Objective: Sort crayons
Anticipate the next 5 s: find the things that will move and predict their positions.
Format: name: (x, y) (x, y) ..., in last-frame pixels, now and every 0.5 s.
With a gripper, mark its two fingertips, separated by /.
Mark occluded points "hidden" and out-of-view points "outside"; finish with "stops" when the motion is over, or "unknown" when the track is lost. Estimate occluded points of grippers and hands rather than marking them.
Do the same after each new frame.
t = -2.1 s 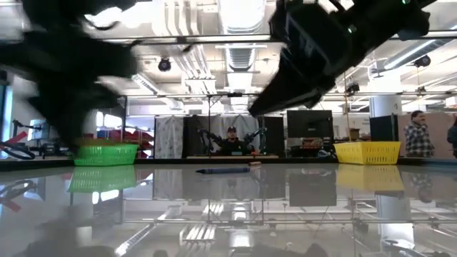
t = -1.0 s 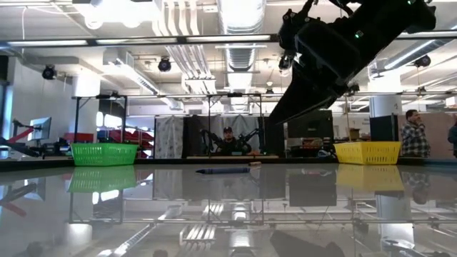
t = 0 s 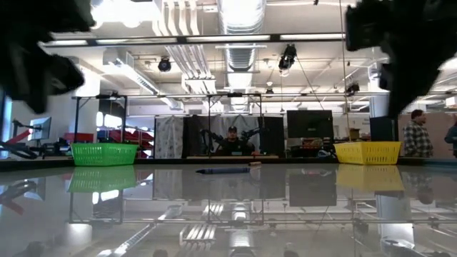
blue crayon: (223, 171) (223, 171) (223, 171) (223, 171) (222, 170) (212, 163) (172, 134) (144, 135) (135, 164) (136, 165) (138, 165)
robot's left gripper: (37, 110)/(18, 99) (162, 120)/(159, 114) (226, 117)/(228, 116) (215, 127)/(218, 127) (218, 179)/(222, 181) (212, 172)/(212, 172) (178, 133)/(178, 133) (140, 121)/(143, 122) (139, 131)/(145, 132) (138, 155)/(144, 158) (142, 167)/(147, 170)
robot's right gripper: (393, 112)/(392, 117) outside outside (397, 130)/(393, 130) (315, 107)/(314, 107) (339, 129)/(338, 126) (356, 172)/(358, 169) (373, 182)/(373, 178) (379, 179)/(379, 175) stops

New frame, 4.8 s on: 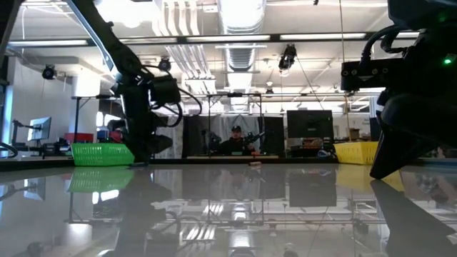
blue crayon: (137, 165) (140, 165) (141, 142) (127, 124) hidden hidden hidden hidden hidden hidden hidden
peach crayon: (255, 163) (255, 163) (255, 163) (255, 163) (255, 163) (255, 163) (255, 163) (256, 164) (261, 165) (269, 154) (318, 122)
robot's left gripper: (140, 160)/(146, 164) (144, 170)/(145, 171) (142, 143)/(142, 143) (113, 130)/(115, 130) (128, 124)/(139, 124) (168, 109)/(176, 105) (162, 126)/(169, 126) (161, 128)/(169, 128) (155, 135)/(162, 136) (153, 137)/(161, 138) (151, 143)/(159, 143)
robot's right gripper: (379, 178)/(379, 175) (380, 179)/(380, 175) (393, 181)/(394, 178) (379, 174)/(382, 172) (344, 118)/(347, 118) (294, 110)/(298, 110) (264, 145)/(271, 145) (253, 163)/(265, 160) (258, 167)/(263, 166) (266, 166)/(266, 166) (316, 122)/(316, 122)

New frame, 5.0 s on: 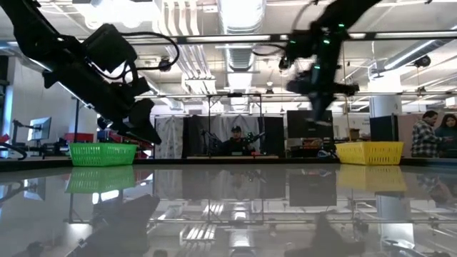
peach crayon: (318, 122) (356, 133) hidden hidden hidden hidden hidden hidden hidden hidden hidden
robot's left gripper: (151, 143)/(159, 143) (168, 138)/(176, 136) (182, 145)/(189, 146) (180, 101)/(187, 99) (169, 94)/(172, 91) (172, 92)/(178, 88) (172, 85)/(174, 77) (159, 79)/(154, 66) (147, 63)/(138, 45) (165, 43)/(156, 19) (168, 11)/outside
robot's right gripper: (316, 122)/(316, 122) (351, 129)/(353, 129) (342, 130)/(352, 128) (328, 115)/(336, 118) (397, 114)/(399, 123) outside outside outside outside (304, 53)/(304, 53) outside

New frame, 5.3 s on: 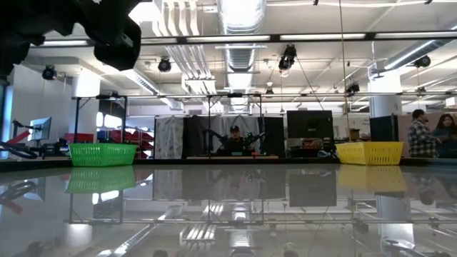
robot's left gripper: outside outside (88, 105)/(87, 104) outside outside outside (61, 55)/(50, 46) (127, 76)/(122, 72) (136, 64)/(131, 61) (138, 59)/(133, 55) (132, 51)/(126, 44)
robot's right gripper: outside outside outside outside/(306, 9) outside/(342, 12) outside/(415, 16) outside outside outside outside outside

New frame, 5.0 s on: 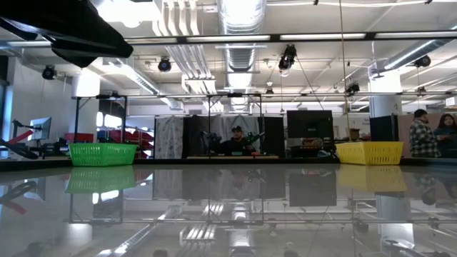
orange-brown crayon: hidden hidden (215, 24) (175, 14) hidden hidden hidden (132, 123) (124, 144) (126, 163) (126, 163)
robot's left gripper: (132, 51)/(126, 44) (134, 45)/(130, 36) (152, 35)/(150, 22) (158, 25)/(152, 1) (162, 2)/outside (155, 15)/(155, 15) (151, 105)/(151, 105) (138, 122)/(139, 122) (117, 136)/(127, 136) (142, 134)/(151, 132) (146, 164)/(153, 166)
robot's right gripper: outside (395, 41)/(394, 41) outside outside outside outside (179, 22)/(191, 32) (184, 37)/(195, 45) (203, 42)/(214, 48) (212, 49)/(222, 53) (258, 53)/(267, 53)

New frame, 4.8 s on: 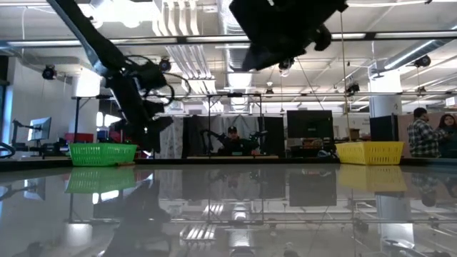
robot's left gripper: (150, 151)/(158, 151) (135, 160)/(142, 164) (126, 157)/(133, 161) (125, 159)/(131, 162) (130, 162)/(134, 164) (127, 163)/(130, 165) (124, 156)/(126, 159) (121, 164)/(121, 164) (125, 155)/(125, 155) (126, 156)/(126, 156) (134, 141)/(134, 141)
robot's right gripper: (245, 69)/(254, 68) (265, 38)/(274, 38) (270, 35)/(279, 34) (271, 39)/(280, 38) (272, 41)/(280, 39) stops

